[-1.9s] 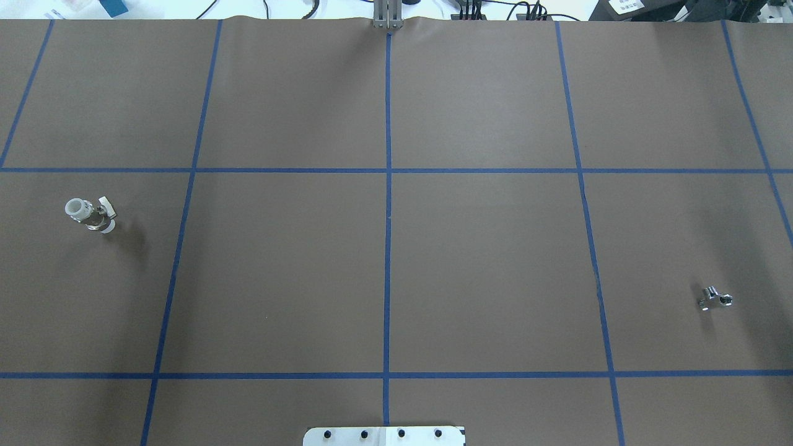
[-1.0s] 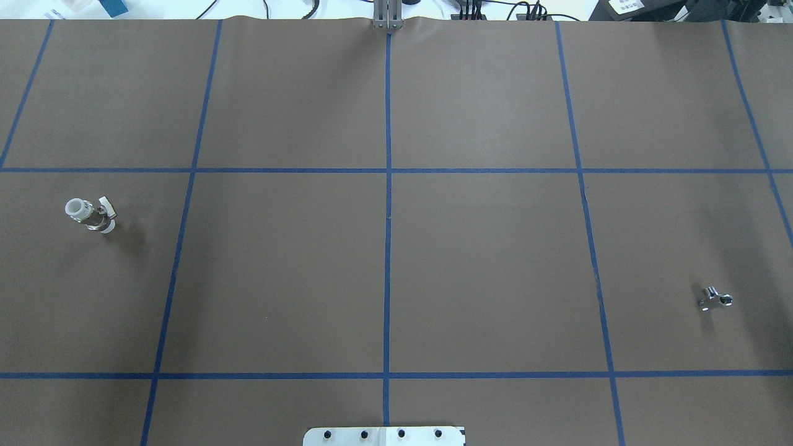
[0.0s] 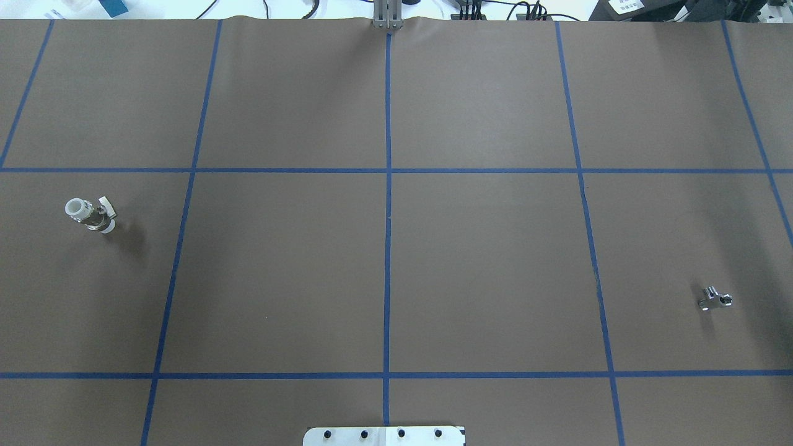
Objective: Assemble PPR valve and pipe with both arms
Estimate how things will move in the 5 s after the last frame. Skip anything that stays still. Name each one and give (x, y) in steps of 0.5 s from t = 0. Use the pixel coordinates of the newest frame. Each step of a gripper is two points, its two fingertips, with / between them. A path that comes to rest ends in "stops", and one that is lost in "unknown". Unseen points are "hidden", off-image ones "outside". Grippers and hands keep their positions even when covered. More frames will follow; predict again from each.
white PPR valve: (92, 216) (92, 216) (92, 216) (92, 216) (92, 216) (97, 216) (98, 216) (99, 213) (122, 193) (209, 184) (279, 197)
robot's left gripper: outside outside (35, 191)/(77, 205) (69, 207)/(108, 221) (71, 210)/(106, 224) (80, 214)/(101, 222) (80, 215)/(99, 223) (81, 214)/(100, 222) (107, 194)/(126, 200) (195, 184)/(215, 187) (298, 208)/(320, 209)

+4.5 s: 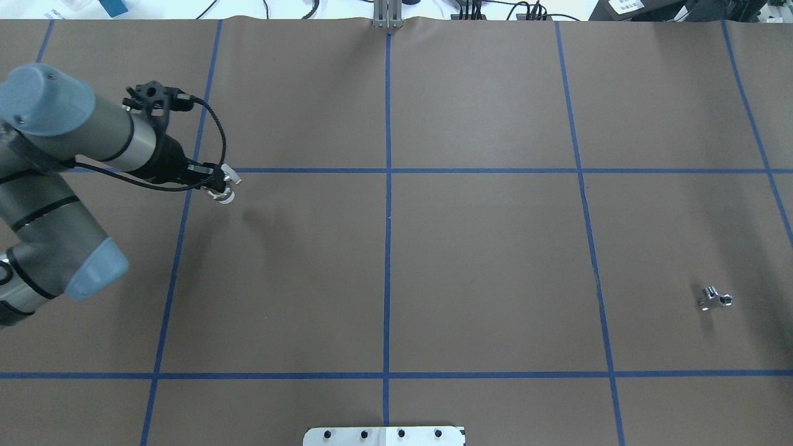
white PPR valve: (217, 183) (285, 199) (354, 214) (387, 225) stops
robot's left gripper: (204, 185)/(225, 188) (307, 210)/(330, 210) (370, 217)/(393, 216) (379, 228)/(402, 227) (378, 229)/(402, 229) (374, 228)/(409, 227) (346, 210)/(395, 210) (251, 193)/(302, 205) (73, 144)/(121, 169) outside outside
robot's right gripper: outside outside outside outside outside outside outside outside (784, 162)/outside (718, 175)/(765, 175) (679, 215)/(727, 215)

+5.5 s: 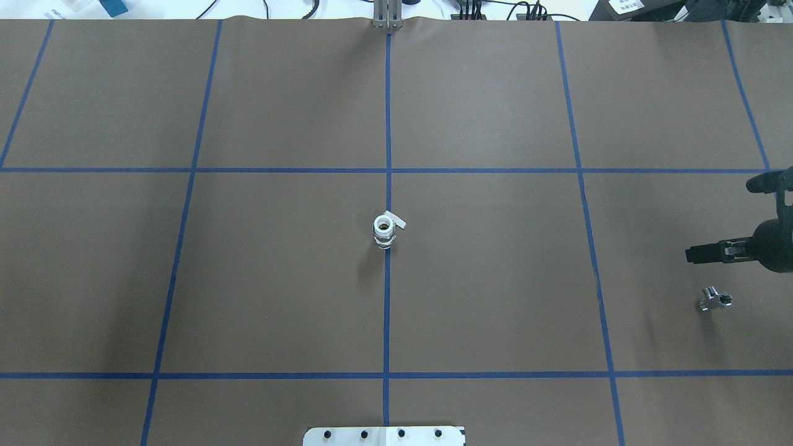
chrome pipe fitting: (714, 299) (714, 299) (714, 299) (714, 299) (714, 299) (714, 299) (710, 295) (688, 271) (609, 214) (494, 170) (410, 171)
robot's right gripper: (687, 255)/(734, 250) (700, 277)/(746, 267) (697, 287)/(741, 275) (700, 299)/(741, 287) (699, 304)/(731, 294) (706, 307)/(729, 300) (707, 304)/(721, 299) (683, 281)/(697, 277) (613, 222)/(627, 219) (478, 165)/(494, 166) (396, 160)/(413, 166)

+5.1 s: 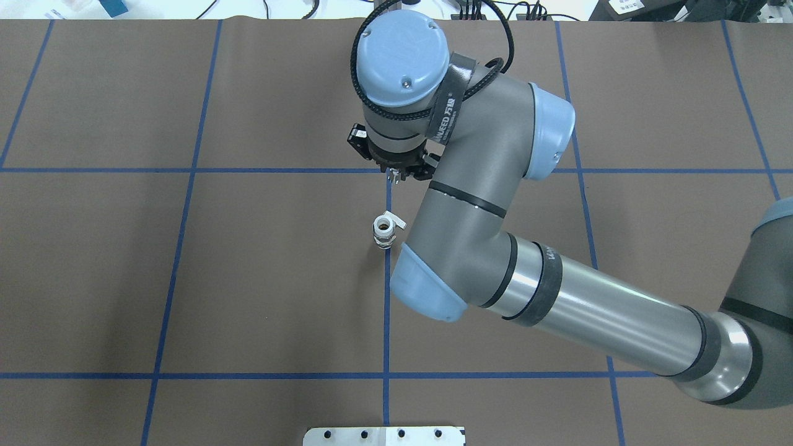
chrome pipe fitting: (394, 171) (387, 211) hidden hidden hidden hidden hidden hidden hidden (384, 219) (384, 219)
robot's right gripper: (387, 167)/(404, 173) (371, 211)/(387, 219) (375, 217)/(390, 225) (372, 213)/(387, 221) (372, 213)/(387, 220) (374, 217)/(389, 224) (373, 220)/(388, 227) (368, 218)/(393, 229) (354, 205)/(402, 225) (371, 149)/(422, 171) (460, 70)/(516, 88)

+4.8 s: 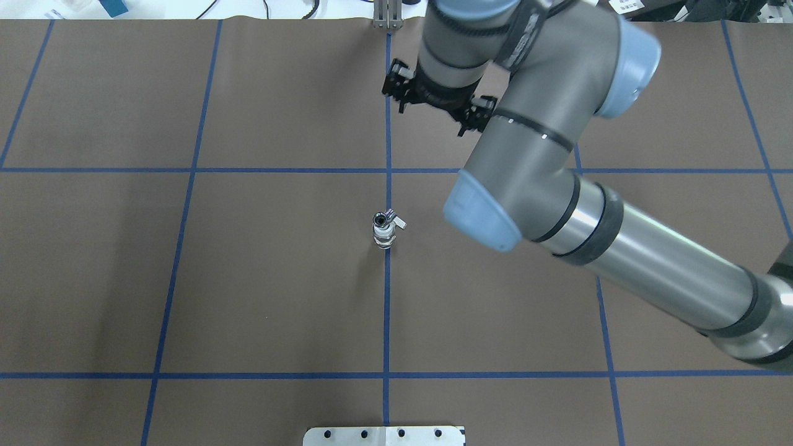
robot's right gripper: (419, 97)/(473, 117) (567, 42)/(624, 50) (729, 74)/(783, 66) outside outside outside outside outside stops

